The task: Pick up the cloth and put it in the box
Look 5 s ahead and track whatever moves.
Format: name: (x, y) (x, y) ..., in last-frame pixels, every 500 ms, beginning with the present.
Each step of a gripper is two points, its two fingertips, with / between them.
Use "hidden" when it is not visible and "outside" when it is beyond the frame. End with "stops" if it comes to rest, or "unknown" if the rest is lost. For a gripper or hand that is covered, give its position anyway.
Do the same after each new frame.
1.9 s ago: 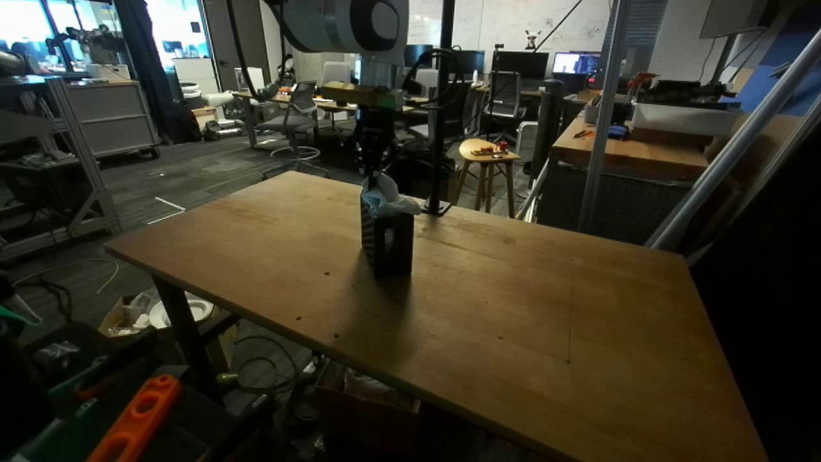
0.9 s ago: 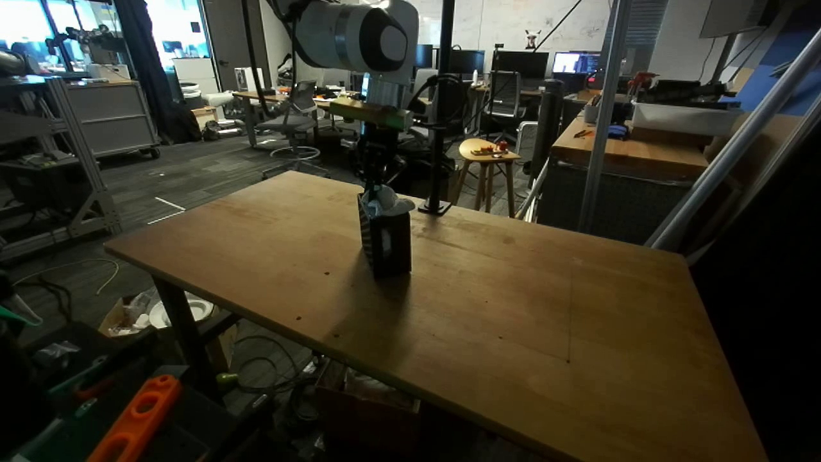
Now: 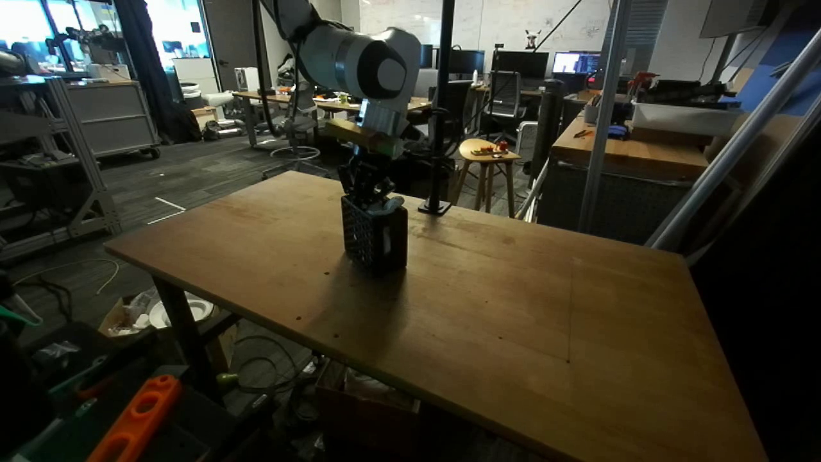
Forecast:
white and blue cloth: (378, 225) (365, 227) (349, 230) (345, 231) (345, 231) (345, 231) (345, 231) (345, 231) (345, 232) (342, 234) (333, 234)
black perforated box: (375, 234) (361, 233) (345, 233) (338, 235) (337, 236) (337, 236) (337, 236) (337, 236) (337, 236) (334, 236) (325, 235)
gripper: (358, 220)/(356, 219) (344, 220)/(342, 219) (327, 225)/(319, 217) (341, 217)/(312, 200) (350, 190)/(322, 182) (352, 171)/(347, 170) (346, 170)/(343, 170) (341, 189)/(339, 189) (337, 215)/(336, 214) (324, 242)/(323, 241) (306, 241)/(305, 240)

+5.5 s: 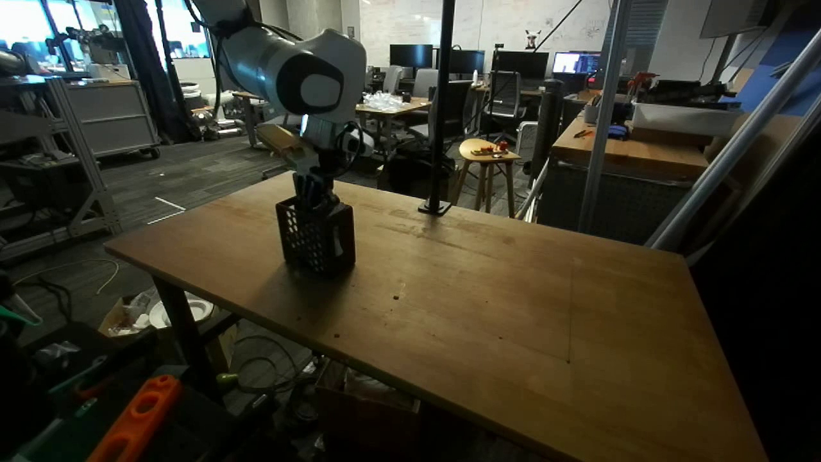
gripper: (309, 228)/(307, 227) (320, 190)/(318, 189) (334, 184)/(331, 183) (353, 190)/(347, 189) (357, 204)/(335, 198) (353, 211)/(333, 205) (343, 210)/(338, 209) (342, 210)/(338, 209) (345, 196)/(341, 195) stops

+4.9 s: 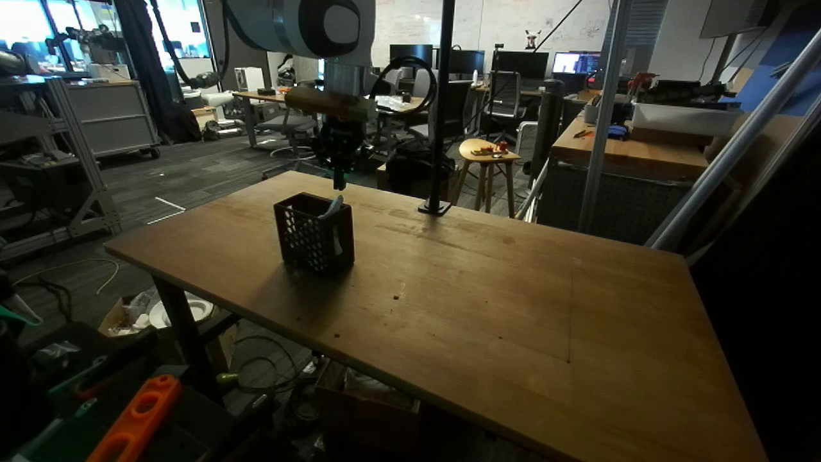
gripper: (342, 191)/(338, 190) (355, 202)/(340, 199) (352, 206)/(339, 204) (345, 207)/(341, 207) (342, 206)/(338, 205) (334, 202)/(331, 201) (334, 201)/(330, 200) (324, 195)/(320, 194) (300, 195)/(297, 194) (293, 205)/(290, 204) (294, 212)/(291, 211)

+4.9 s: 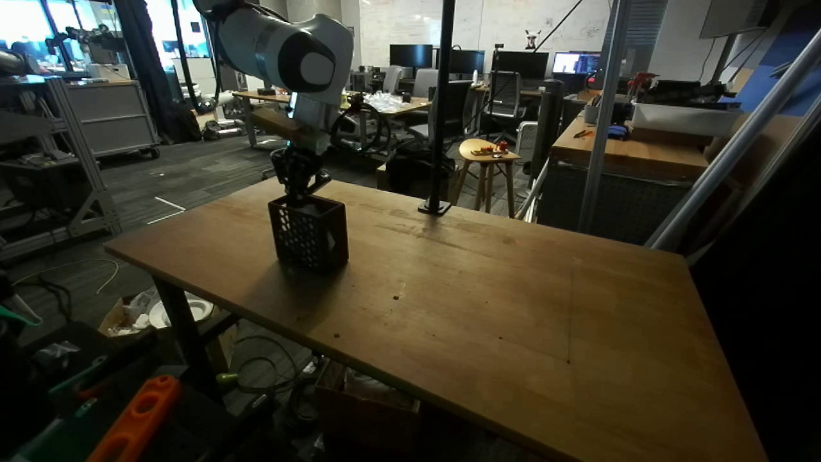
gripper: (294, 210)/(291, 208) (294, 211)/(292, 210) (297, 211)/(290, 207) (314, 215)/(288, 200) (320, 210)/(295, 198) (322, 199)/(303, 192) (318, 191)/(316, 190) (327, 199)/(325, 198) (327, 206)/(324, 205) (309, 217)/(306, 216) (291, 225)/(288, 223)

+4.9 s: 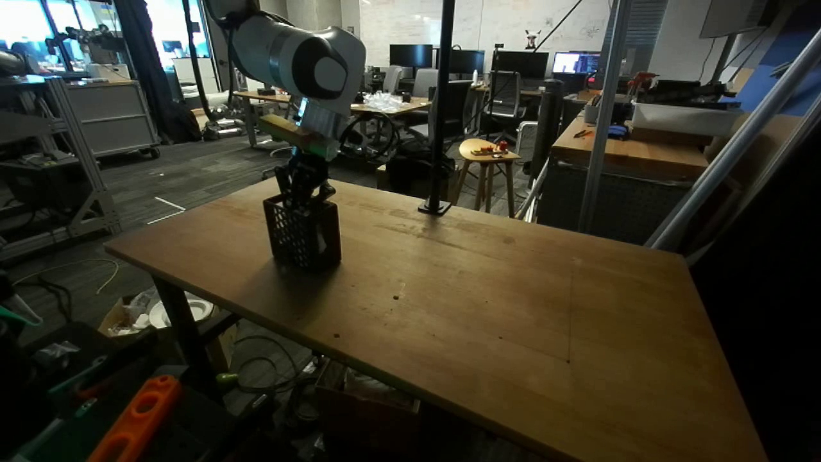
gripper: (295, 223)/(292, 222) (287, 229)/(285, 228) (289, 237)/(287, 235) (280, 235)/(278, 233) (290, 214)/(287, 213) (292, 190)/(289, 188) (296, 190)/(293, 188) (302, 191)/(299, 190) (301, 194)/(298, 193) (288, 210)/(286, 209) (285, 212)/(283, 211)

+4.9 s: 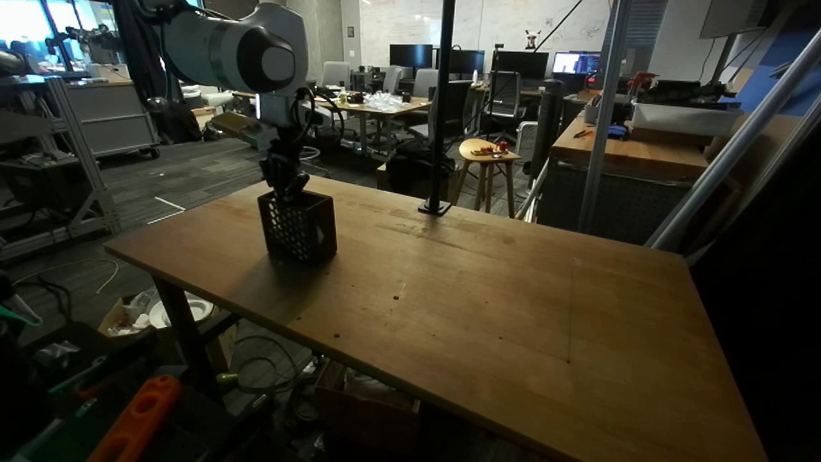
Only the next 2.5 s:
gripper: (285, 212)/(283, 210) (280, 213)/(278, 212) (273, 220)/(271, 219) (269, 230)/(267, 228) (273, 234)/(271, 232) (288, 202)/(286, 201)

